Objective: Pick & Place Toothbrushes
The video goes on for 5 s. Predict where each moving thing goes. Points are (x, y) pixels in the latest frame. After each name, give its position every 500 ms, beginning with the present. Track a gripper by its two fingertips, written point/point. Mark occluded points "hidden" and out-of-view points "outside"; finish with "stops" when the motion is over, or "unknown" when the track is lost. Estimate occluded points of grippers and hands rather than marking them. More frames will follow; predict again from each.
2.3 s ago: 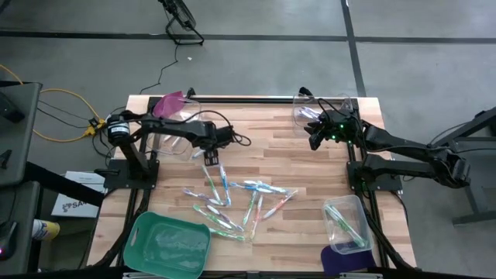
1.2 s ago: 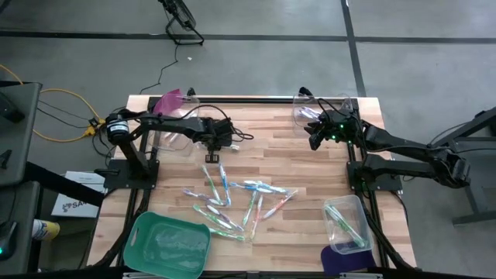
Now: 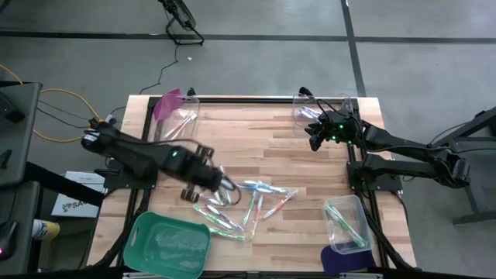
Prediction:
pale blue toothbrush: (200, 181) (181, 212) (168, 238) (179, 242) stops
robot's left gripper: (207, 174)/(207, 174) (180, 212)/(180, 212) (170, 240)/(170, 240) (175, 244)/(175, 244) (177, 241)/(177, 243) (173, 239)/(173, 247) (177, 210)/(176, 218) (207, 181)/(206, 188) (231, 172)/(229, 178) (223, 166)/(225, 172) (222, 165)/(225, 171)

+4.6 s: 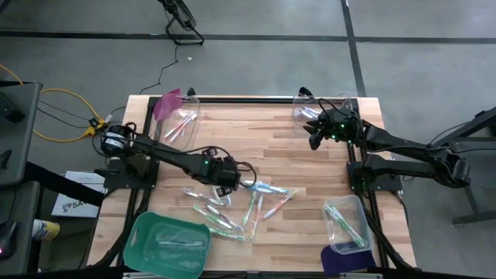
blue and white toothbrush: (225, 184) (225, 184) (225, 184) (225, 184) (225, 184) (224, 184) (223, 182) (221, 178) (213, 185) (197, 206) (188, 227)
robot's left gripper: (222, 166)/(225, 172) (222, 166)/(224, 172) (222, 168)/(224, 173) (227, 172)/(223, 177) (227, 176)/(222, 179) (225, 177)/(219, 180) (221, 179)/(219, 179) (218, 174)/(218, 174) (205, 183)/(205, 183) (194, 205)/(193, 205) (185, 228)/(185, 228)

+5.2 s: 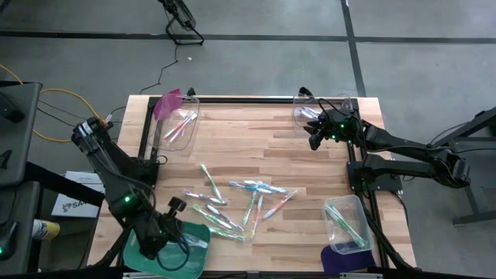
blue and white toothbrush: (185, 236) (174, 242) (172, 243) (177, 232) stops
robot's left gripper: (181, 234)/(180, 235) (165, 240)/(164, 241) (162, 243)/(161, 244) (164, 232)/(162, 240) (167, 219)/(165, 227) (175, 196)/(174, 203) (198, 179)/(195, 186) (202, 170)/(198, 176) (214, 177)/(209, 182) (216, 182)/(211, 187) (217, 183)/(212, 188)
robot's right gripper: (303, 127)/(306, 124) (303, 127)/(307, 124) (304, 127)/(307, 124) (304, 127)/(307, 124) (304, 127)/(307, 124) (301, 129)/(304, 125) (298, 133)/(300, 129) (295, 147)/(295, 142) stops

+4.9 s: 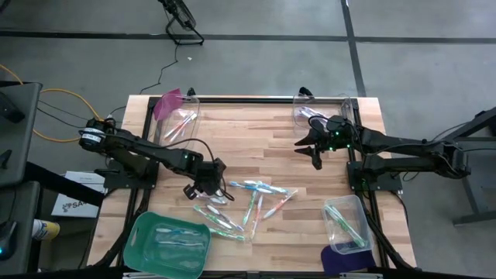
green and white toothbrush: (211, 183) (211, 183) (217, 178) (234, 171) (245, 162) (250, 152) (250, 150) (248, 150) (247, 157) (248, 162) (254, 165)
robot's left gripper: (217, 183)/(212, 187) (215, 185)/(210, 190) (215, 185)/(214, 186) (232, 170)/(231, 171) (255, 152)/(255, 153) (255, 147)/(255, 148) (250, 145)/(250, 146) (251, 148)/(251, 149) (251, 156)/(251, 157) (252, 160)/(252, 161) (259, 165)/(259, 166)
robot's right gripper: (294, 150)/(294, 145) (294, 150)/(294, 145) (294, 150)/(294, 145) (294, 149)/(294, 144) (290, 152)/(290, 147) (285, 150)/(285, 144) (267, 154)/(267, 148) (259, 156)/(261, 145) (256, 161)/(257, 147) (254, 165)/(254, 151) (253, 166)/(253, 153)

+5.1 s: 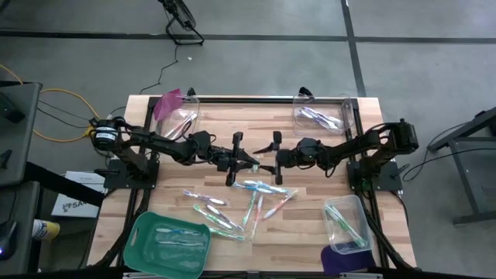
green and white toothbrush: (256, 165) (257, 162) (268, 145) (286, 160) (307, 183) (326, 204) (340, 220) (341, 221) stops
robot's left gripper: (259, 165)/(259, 166) (260, 162)/(259, 166) (256, 146)/(255, 157) (248, 143)/(247, 154) (248, 142)/(247, 154) (248, 143)/(246, 154) (248, 143)/(246, 154) (248, 143)/(246, 154) (248, 143)/(246, 154) (247, 144)/(245, 155) (245, 145)/(242, 156)
robot's right gripper: (253, 165)/(253, 154) (254, 162)/(253, 161) (263, 149)/(263, 148) (292, 159)/(292, 158) (312, 197)/(312, 196) (338, 219)/(339, 219) (352, 233)/(352, 233) (359, 236)/(359, 236) (358, 234)/(362, 231) (347, 229)/(351, 226) (322, 205)/(323, 201)

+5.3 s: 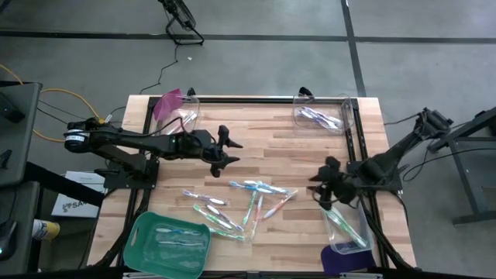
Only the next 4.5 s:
blue and white toothbrush: (252, 188) (252, 188) (252, 188) (252, 188) (252, 188) (252, 188) (249, 190) (245, 182) (244, 166) (241, 155)
robot's left gripper: (243, 147)/(240, 158) (232, 149)/(229, 160) (217, 146)/(215, 158) (215, 146)/(213, 158) (215, 146)/(213, 158) (215, 146)/(213, 158) (215, 146)/(213, 158) (215, 146)/(213, 158) (218, 145)/(217, 157) (225, 144)/(224, 156)
robot's right gripper: (307, 187)/(309, 181) (282, 181)/(284, 174) (271, 184)/(272, 176) (269, 192)/(269, 182) (267, 195)/(267, 185) (268, 197)/(267, 189) (265, 193)/(265, 190) (262, 183)/(262, 183) (262, 170)/(262, 170) (261, 164)/(261, 164)

